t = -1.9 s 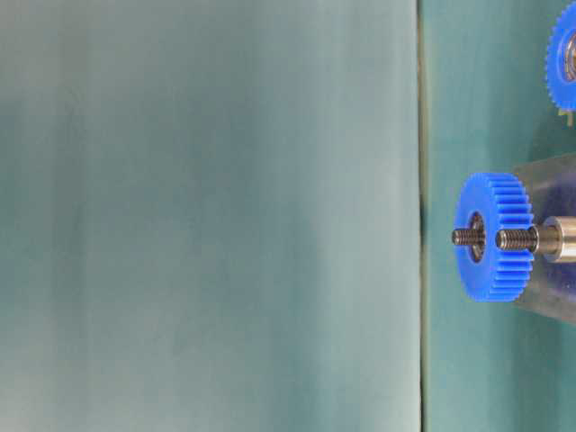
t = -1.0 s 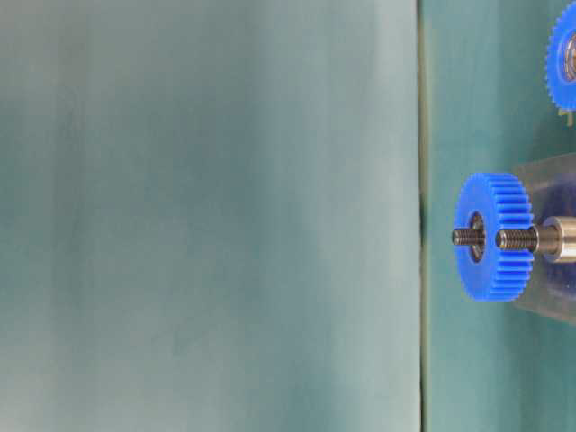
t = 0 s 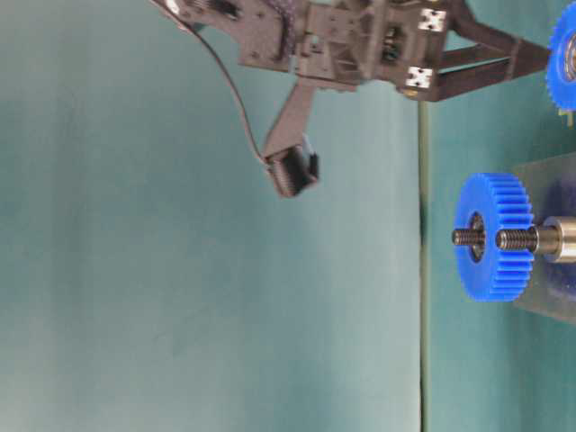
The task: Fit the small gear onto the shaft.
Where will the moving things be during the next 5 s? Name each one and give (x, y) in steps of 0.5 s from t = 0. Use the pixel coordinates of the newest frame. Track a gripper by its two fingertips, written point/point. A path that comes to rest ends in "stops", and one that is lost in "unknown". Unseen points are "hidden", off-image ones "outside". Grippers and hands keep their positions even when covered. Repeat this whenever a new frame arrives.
small blue gear: (574, 57) (574, 57) (574, 57) (534, 83) (484, 169) (499, 241) (505, 241) (517, 240) (524, 239) stops
black robot gripper: (550, 59)/(550, 54) (566, 59)/(566, 53) (574, 58)/(574, 52) (530, 84)/(529, 78) (474, 170)/(471, 164) (490, 240)/(486, 234) (492, 242)/(489, 236) (488, 248)/(484, 241) (473, 249)/(470, 244) (479, 226)/(476, 220) (445, 234)/(443, 229)

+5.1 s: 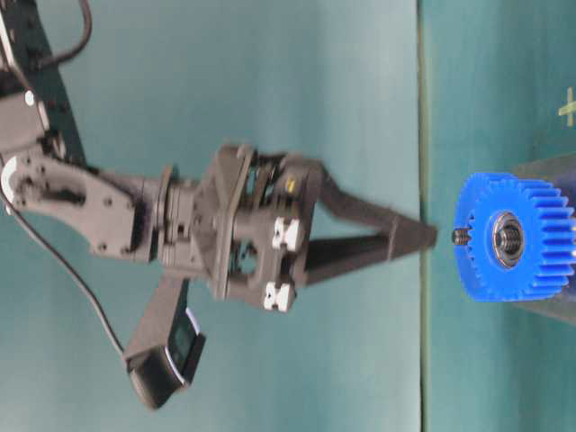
black robot gripper: (436, 238)/(435, 232) (482, 248)/(480, 241) (494, 188)/(493, 181) (425, 217)/(424, 212) (429, 201)/(427, 195) (432, 184)/(430, 178) (469, 231)/(468, 225) (493, 203)/(492, 198) (453, 252)/(452, 247) (511, 278)/(510, 271) (530, 276)/(530, 268)

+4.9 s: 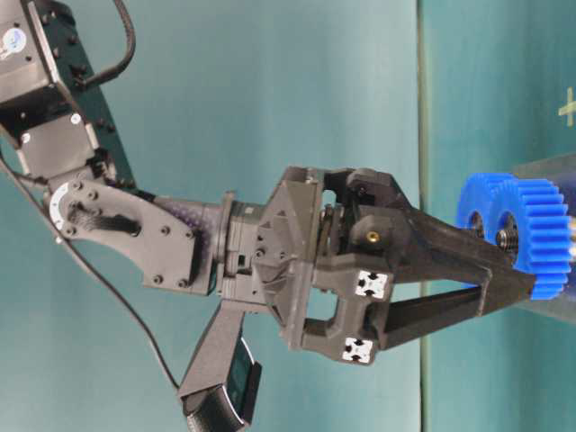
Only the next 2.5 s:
black robot gripper: (533, 288)/(533, 280) (519, 233)/(518, 225) (505, 178)/(504, 171) (468, 137)/(468, 129) (416, 104)/(419, 94) (377, 79)/(382, 67)

